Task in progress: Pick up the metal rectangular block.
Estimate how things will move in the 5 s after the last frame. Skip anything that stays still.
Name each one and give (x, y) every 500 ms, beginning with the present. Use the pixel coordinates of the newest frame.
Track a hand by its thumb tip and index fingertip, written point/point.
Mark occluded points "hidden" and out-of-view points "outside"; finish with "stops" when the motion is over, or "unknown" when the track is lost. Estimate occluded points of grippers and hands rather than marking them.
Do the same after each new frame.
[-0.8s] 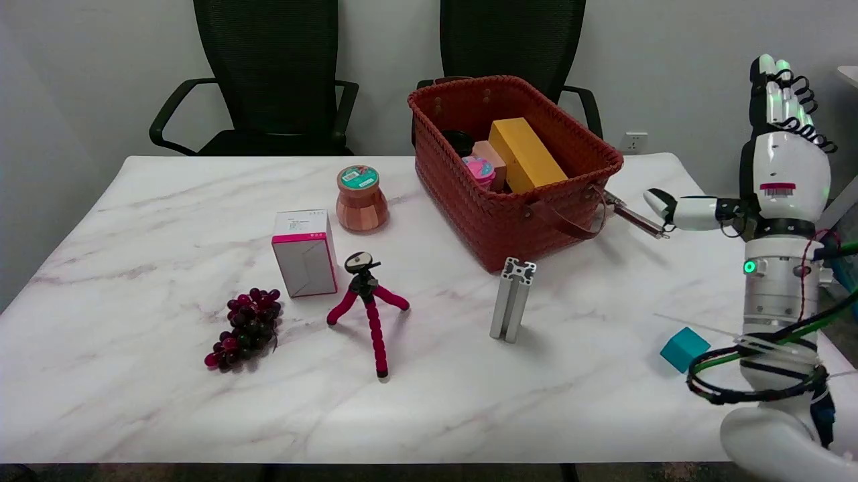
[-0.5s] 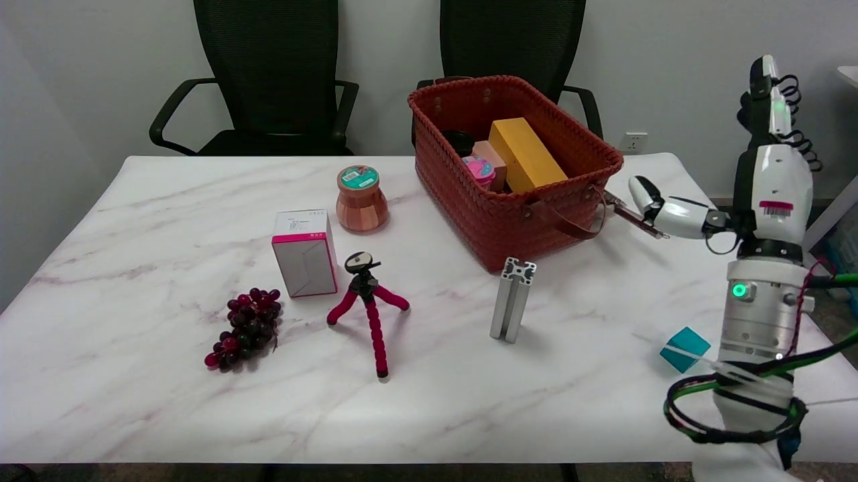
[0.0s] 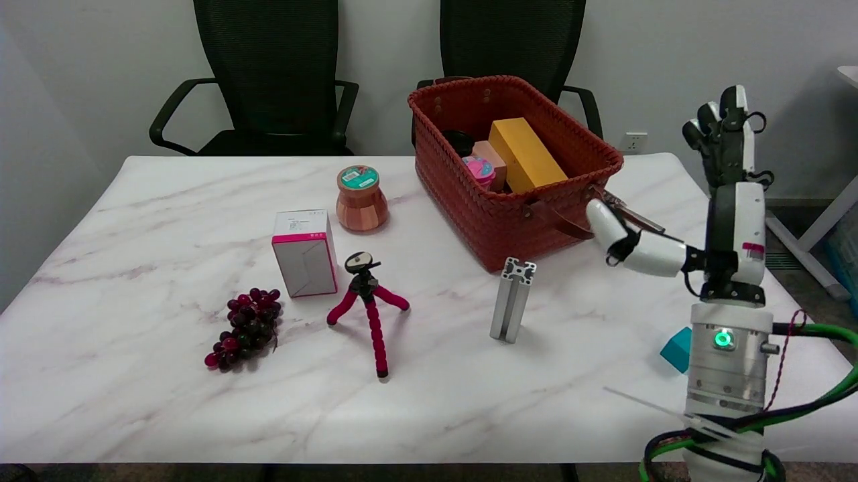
five-fingered robot hand: (593, 204)/(727, 91) (563, 241)/(671, 140) (544, 264)/(632, 175) (531, 279)/(603, 202) (519, 293)/(574, 229) (511, 296)/(560, 237) (504, 296)/(548, 241) (508, 303)/(558, 242) (507, 311)/(552, 249) (500, 306)/(545, 246) (494, 300)/(536, 243)

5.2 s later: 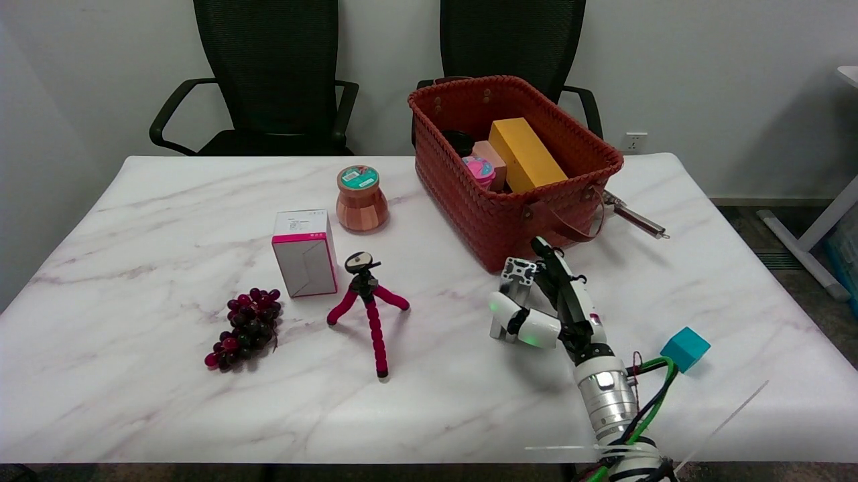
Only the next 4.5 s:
silver aluminium extrusion block: (512, 300) (512, 299) (513, 299) (516, 302) (520, 304) (524, 306) (529, 304) (534, 295) (539, 265) (543, 213)
five-fingered robot hand: (492, 297)/(532, 241) (485, 295)/(522, 243) (480, 293)/(512, 247) (483, 289)/(504, 256) (486, 286)/(497, 265) (488, 283)/(492, 271) (490, 279)/(496, 268) (495, 269)/(502, 259) (501, 237)/(508, 227) (503, 185)/(512, 171)

